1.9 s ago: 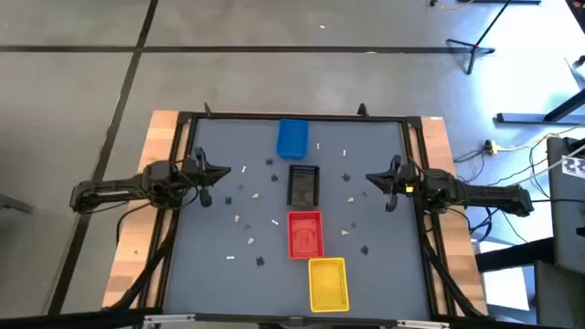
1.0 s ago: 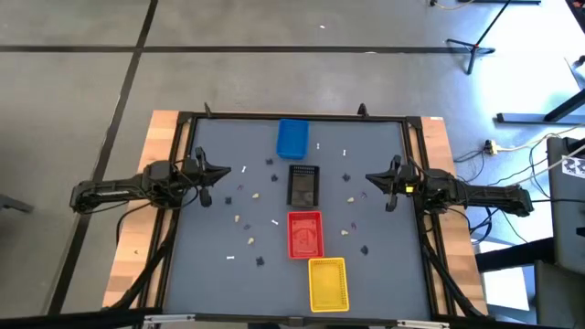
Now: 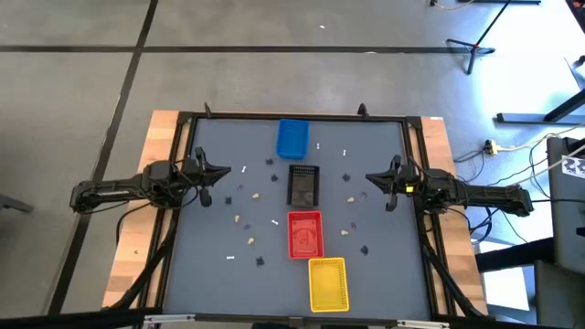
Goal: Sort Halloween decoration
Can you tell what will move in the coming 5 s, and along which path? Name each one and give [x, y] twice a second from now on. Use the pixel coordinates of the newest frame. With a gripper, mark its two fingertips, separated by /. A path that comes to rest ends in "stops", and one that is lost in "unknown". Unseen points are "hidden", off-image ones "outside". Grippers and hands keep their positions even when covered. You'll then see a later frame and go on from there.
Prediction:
robot's right gripper: [366, 176]/[366, 176] [369, 170]/[370, 166] [376, 159]/[378, 153] [376, 148]/[380, 142] [360, 139]/[368, 134] [340, 143]/[347, 138] [342, 168]/[347, 163] [346, 174]/[351, 168] [345, 179]/[349, 172] [343, 182]/[347, 174] [343, 183]/[347, 176]

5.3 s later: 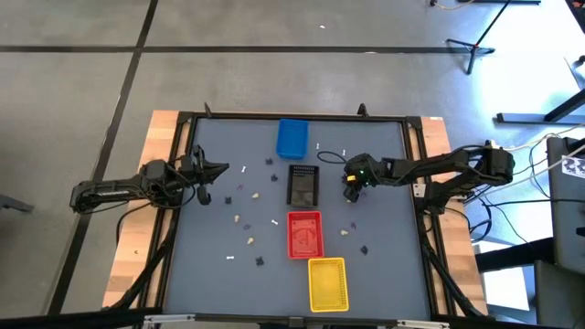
black toy spider: [346, 177] [346, 177] [346, 177] [346, 177] [346, 177] [346, 177] [346, 177] [340, 176] [326, 172] [319, 174] [314, 178]
robot's right gripper: [344, 182]/[346, 177] [344, 182]/[346, 177] [342, 180]/[344, 176] [342, 176]/[343, 173] [343, 182]/[349, 173] [344, 182]/[348, 176] [345, 181]/[347, 177] [339, 179]/[341, 175] [323, 174]/[324, 170] [308, 186]/[308, 181] [306, 187]/[308, 178]

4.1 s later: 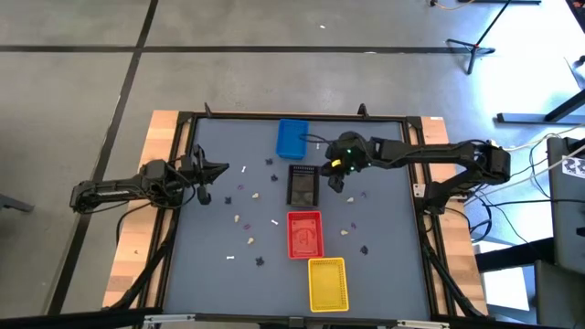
black toy spider: [323, 171] [318, 175] [314, 179] [309, 183] stops
robot's left gripper: [229, 167]/[229, 167] [229, 166]/[229, 167] [228, 164]/[228, 164] [228, 157]/[229, 163] [237, 156]/[240, 166] [253, 155]/[257, 164] [261, 149]/[265, 157] [264, 148]/[267, 156] [270, 155]/[272, 163] stops
robot's right gripper: [320, 173]/[321, 169] [307, 186]/[307, 181] [306, 188]/[309, 177] [307, 187]/[309, 174] stops

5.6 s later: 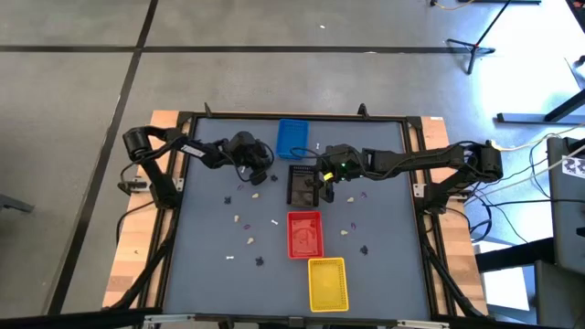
black toy spider: [269, 162] [269, 162] [269, 162] [269, 161] [270, 158] [278, 161] [291, 176] [296, 185] [297, 187] stops
robot's left gripper: [267, 160]/[270, 167] [268, 160]/[270, 167] [268, 162]/[270, 166] [269, 161]/[270, 164] [268, 156]/[269, 160] [277, 162]/[278, 166] [292, 177]/[292, 181] [295, 185]/[296, 189] [303, 179]/[305, 189] stops
robot's right gripper: [307, 184]/[309, 171] [307, 184]/[309, 171] [307, 184]/[309, 171] [307, 184]/[309, 171] [307, 184]/[309, 171] [307, 184]/[309, 171] [307, 184]/[309, 171] [308, 180]/[310, 167] [311, 185]/[313, 173] [320, 214]/[321, 201] [329, 234]/[330, 220]

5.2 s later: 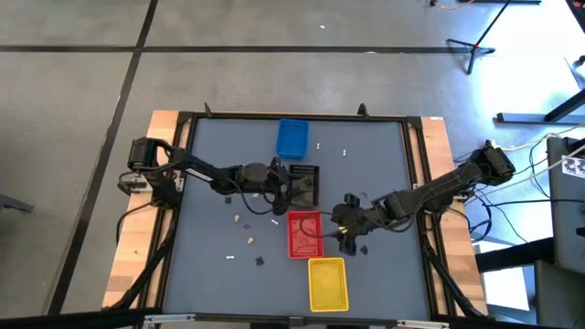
robot's left gripper: [302, 179]/[303, 192] [285, 171]/[287, 184] [277, 168]/[277, 179] [278, 168]/[275, 180] [279, 172]/[275, 183] [282, 165]/[279, 176] [282, 167]/[277, 178] [279, 175]/[273, 185] stops

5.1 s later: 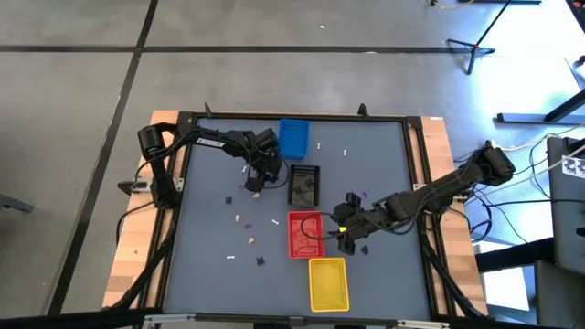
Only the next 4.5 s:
black toy spider: [274, 178] [273, 175] [278, 178] [288, 183] [296, 185] stops
robot's left gripper: [276, 178]/[273, 183] [276, 173]/[274, 178] [279, 176]/[277, 182] [294, 185]/[292, 191] [303, 181]/[301, 188] [303, 178]/[301, 190] stops
robot's right gripper: [328, 233]/[331, 218] [328, 233]/[331, 218] [328, 233]/[331, 218] [328, 233]/[331, 218] [328, 233]/[331, 218] [328, 233]/[331, 218] [337, 232]/[342, 218] [347, 246]/[352, 233] [352, 228]/[362, 219] [351, 230]/[361, 221]

